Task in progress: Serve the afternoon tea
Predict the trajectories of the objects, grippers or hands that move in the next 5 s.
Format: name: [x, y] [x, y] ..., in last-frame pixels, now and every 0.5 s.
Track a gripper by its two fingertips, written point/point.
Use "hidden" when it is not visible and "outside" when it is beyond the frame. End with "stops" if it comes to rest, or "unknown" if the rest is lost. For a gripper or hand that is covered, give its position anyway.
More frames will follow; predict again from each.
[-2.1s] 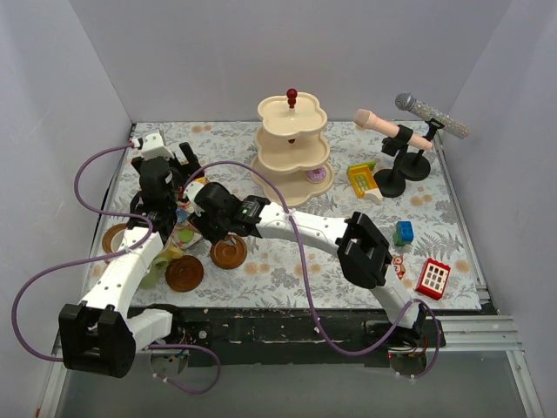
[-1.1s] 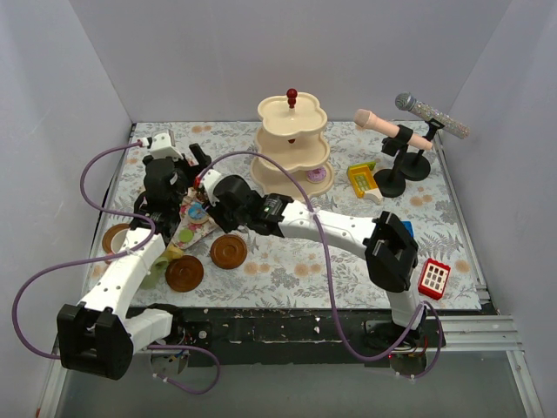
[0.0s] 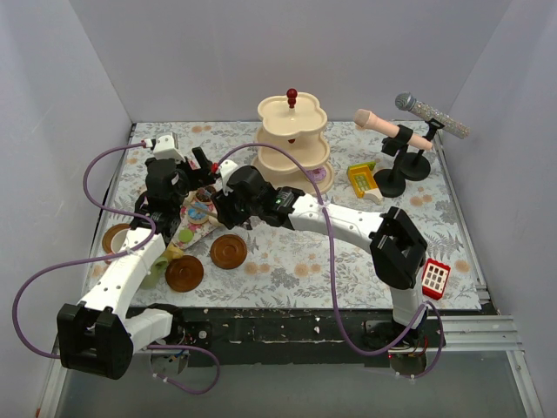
metal tongs: [222, 217] [224, 220] [224, 221] [225, 223] [223, 222] [220, 221] [243, 214] [273, 205] [294, 197] [290, 192] [288, 189]
blue donut: [198, 212] [198, 212] [198, 212] [198, 212] [196, 212] [194, 212] [219, 202] [252, 190] [277, 179] [273, 173] [271, 170]
robot's left gripper: [182, 169]/[212, 162] [179, 170]/[210, 164] [179, 172]/[209, 165] [172, 174]/[203, 165] [164, 174]/[194, 163] stops
robot's right gripper: [218, 219]/[229, 210] [222, 226]/[233, 217] [223, 228]/[234, 219] [225, 231]/[236, 223] [224, 230]/[235, 222] [221, 229]/[230, 222] [229, 210]/[238, 204] [280, 213]/[290, 208] [295, 201]/[304, 198] [289, 198]/[298, 195] [286, 196]/[295, 193]

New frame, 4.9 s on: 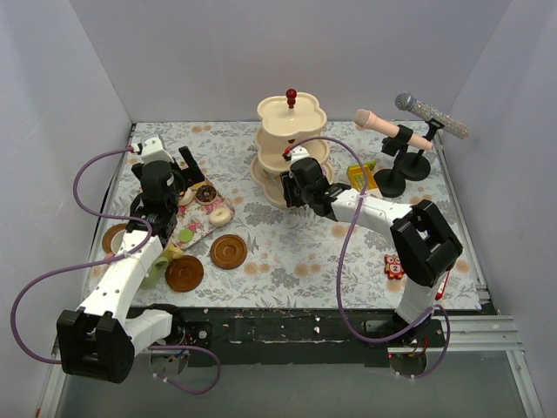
metal tongs: [288, 189] [287, 189] [287, 190] [289, 195] [292, 202] [279, 215] [255, 226] [248, 223] [246, 226] stops
robot's right gripper: [286, 195]/[295, 192] [285, 195]/[297, 191] [284, 196]/[298, 191] [289, 197]/[303, 192] [295, 208]/[306, 203] [277, 226]/[287, 221] [259, 239]/[270, 232] [249, 232]/[262, 225] [248, 238]/[261, 231] [245, 239]/[258, 232] [247, 239]/[257, 233]

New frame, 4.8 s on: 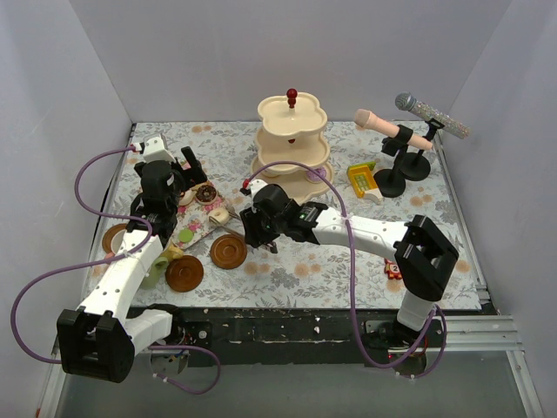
metal tongs: [245, 229] [245, 226] [267, 214] [296, 209] [311, 208] [307, 206] [303, 204] [305, 208] [304, 210] stops
white donut: [219, 217] [222, 214] [243, 198] [276, 192] [294, 191] [292, 187] [288, 183] [290, 186] stops
robot's right gripper: [246, 240]/[257, 234] [250, 236]/[259, 230] [272, 221]/[282, 215] [302, 216]/[313, 211] [313, 217]/[323, 211] [310, 214]/[321, 210] [304, 211]/[315, 208] [306, 216]/[316, 213] [304, 218]/[318, 215] [304, 219]/[319, 214] [308, 211]/[321, 207]

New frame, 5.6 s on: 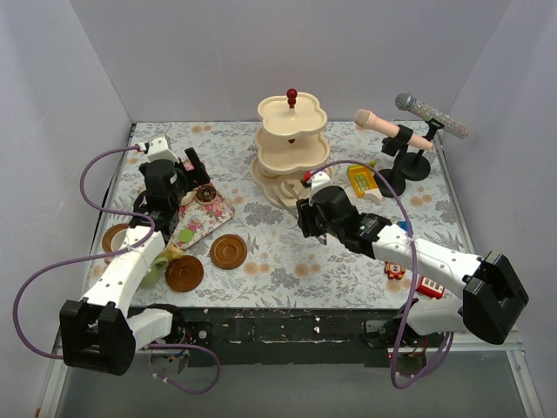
metal tongs: [299, 212] [257, 227] [238, 226] [233, 222] [228, 219] [226, 218] [225, 216] [225, 215] [228, 208] [244, 205] [285, 193]
chocolate donut: [206, 194] [206, 194] [206, 194] [206, 194] [206, 194] [205, 194] [204, 192] [202, 190] [203, 184] [218, 178] [261, 162]
robot's right gripper: [299, 222]/[310, 217] [260, 237]/[270, 231] [240, 236]/[250, 231] [234, 231]/[244, 227] [231, 231]/[243, 226] [229, 232]/[241, 227] [227, 227]/[239, 222] [229, 227]/[238, 223] [231, 218]/[239, 214] [249, 216]/[258, 212] [291, 205]/[300, 201]

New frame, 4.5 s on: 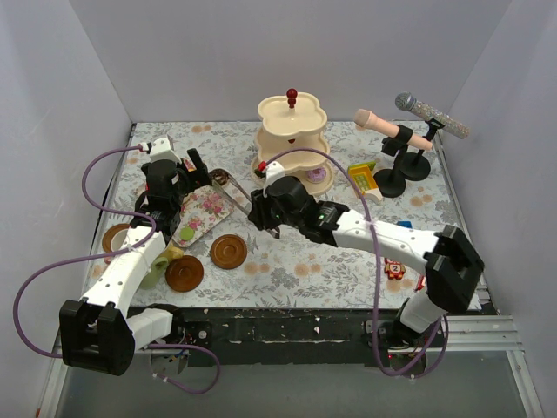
metal tongs: [245, 205] [287, 193] [305, 186] [305, 186] [305, 186] [305, 186] [305, 185] [308, 182] [284, 197] [241, 215] [220, 214]
chocolate donut: [218, 178] [263, 161] [283, 153] stops
robot's right gripper: [251, 215]/[259, 211] [292, 205]/[302, 201] [307, 197]/[317, 195] [308, 196]/[318, 194] [307, 196]/[317, 194] [305, 195]/[318, 192] [306, 195]/[319, 192] [310, 192]/[322, 189] [282, 212]/[292, 207] [242, 224]/[251, 217] [222, 223]/[231, 217]

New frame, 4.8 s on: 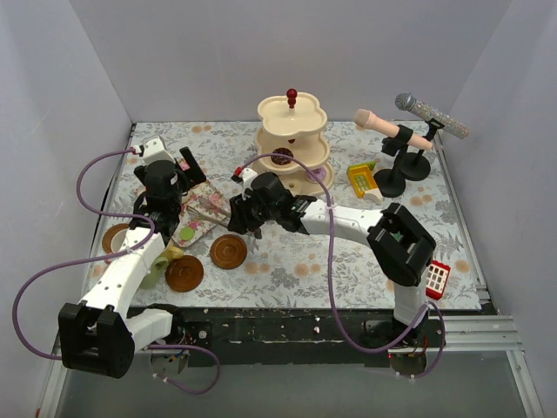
metal tongs: [224, 216] [212, 209] [202, 203] [200, 201] [202, 202] [215, 199] [240, 192] [276, 171] [300, 139] [300, 120] [308, 100]
orange biscuit: hidden hidden hidden hidden hidden hidden [211, 172] [244, 145] [271, 113] [272, 95] [281, 75]
robot's left gripper: [166, 175]/[196, 163] [168, 175]/[197, 163] [167, 175]/[197, 163] [168, 175]/[198, 164] [168, 176]/[198, 164] [167, 176]/[197, 164] [159, 176]/[190, 163] [155, 174]/[185, 160] [157, 173]/[188, 160] stops
robot's right gripper: [229, 227]/[237, 221] [210, 212]/[219, 207] [207, 211]/[216, 205] [205, 210]/[213, 204] [207, 211]/[213, 206] [216, 204]/[222, 199] [247, 202]/[254, 196] [280, 185]/[288, 179] [315, 144]/[325, 139] [303, 132]/[312, 128] [308, 110]/[318, 106]

